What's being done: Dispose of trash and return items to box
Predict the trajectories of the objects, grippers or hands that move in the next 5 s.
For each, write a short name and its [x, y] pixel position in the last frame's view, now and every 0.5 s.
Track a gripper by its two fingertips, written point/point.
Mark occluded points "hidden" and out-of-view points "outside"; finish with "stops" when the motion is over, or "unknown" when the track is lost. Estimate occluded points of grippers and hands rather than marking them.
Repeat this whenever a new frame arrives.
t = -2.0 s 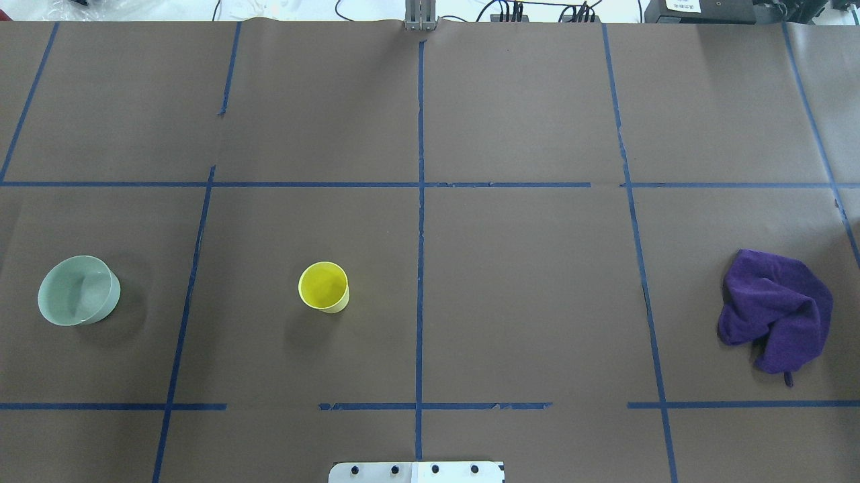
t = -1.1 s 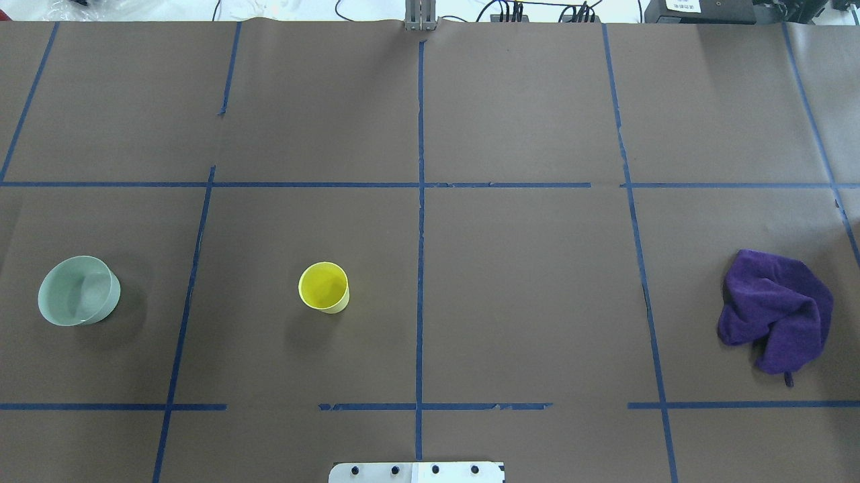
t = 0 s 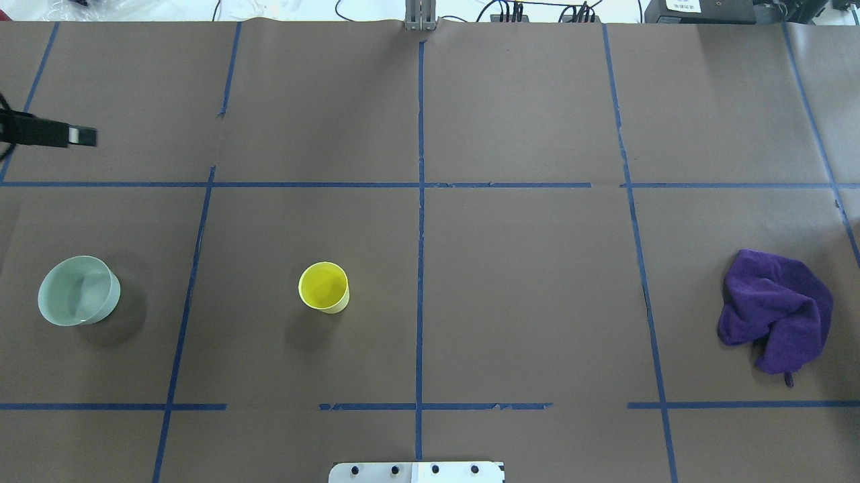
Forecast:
yellow cup: [324, 287] [324, 287] [324, 287] [324, 287] [324, 287] [324, 287] [328, 287] [300, 256] [160, 174] hidden hidden
robot's left gripper: [41, 121]/[83, 132] [196, 199]/[251, 189] [279, 253]/[332, 234] [278, 256]/[326, 246] [284, 254]/[327, 245] [288, 275]/[326, 269] [300, 294]/[328, 290] [285, 260]/[286, 260] [152, 168]/[153, 169] outside outside

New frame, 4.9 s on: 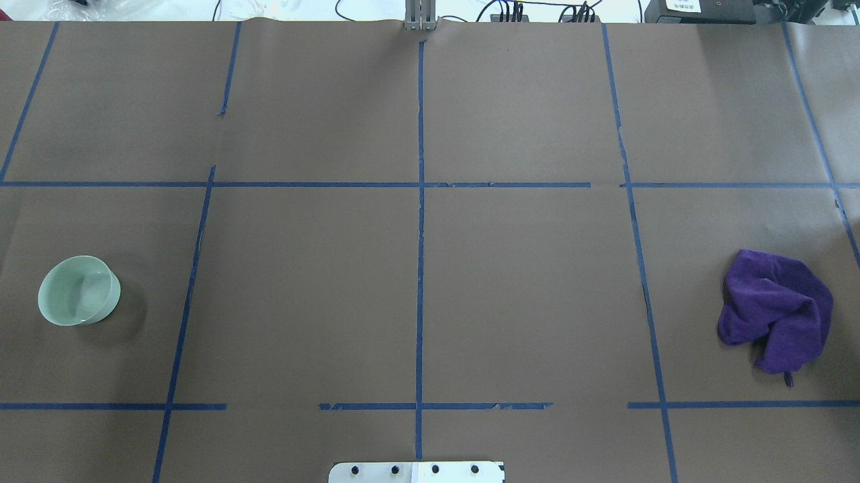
robot's left gripper: outside outside outside outside outside outside outside outside outside outside outside/[11, 160]
robot's right gripper: outside outside outside outside outside [834, 216]/outside [784, 271]/[821, 255] [779, 296]/[792, 289] [783, 287]/[784, 287] outside outside

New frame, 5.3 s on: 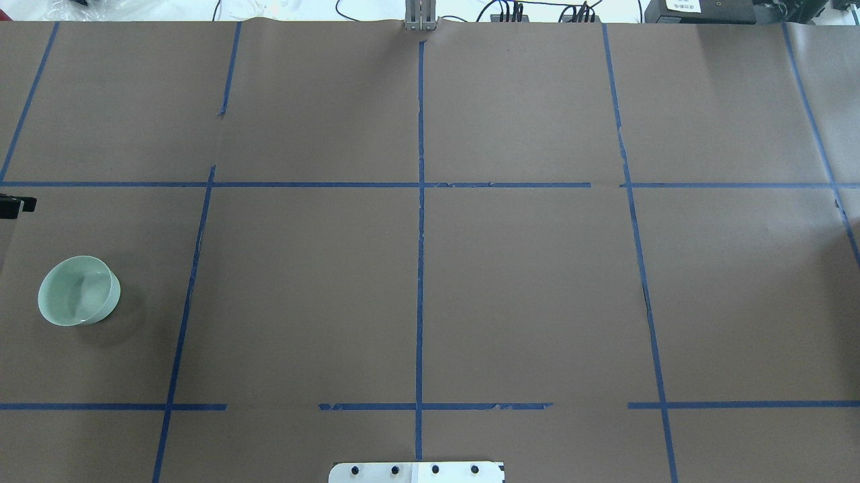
robot's left gripper: outside/[33, 201] outside/[44, 226] [23, 249]/[67, 264] [39, 279]/[77, 290] [72, 290]/[73, 290] [3, 265]/[4, 266] outside outside outside outside outside

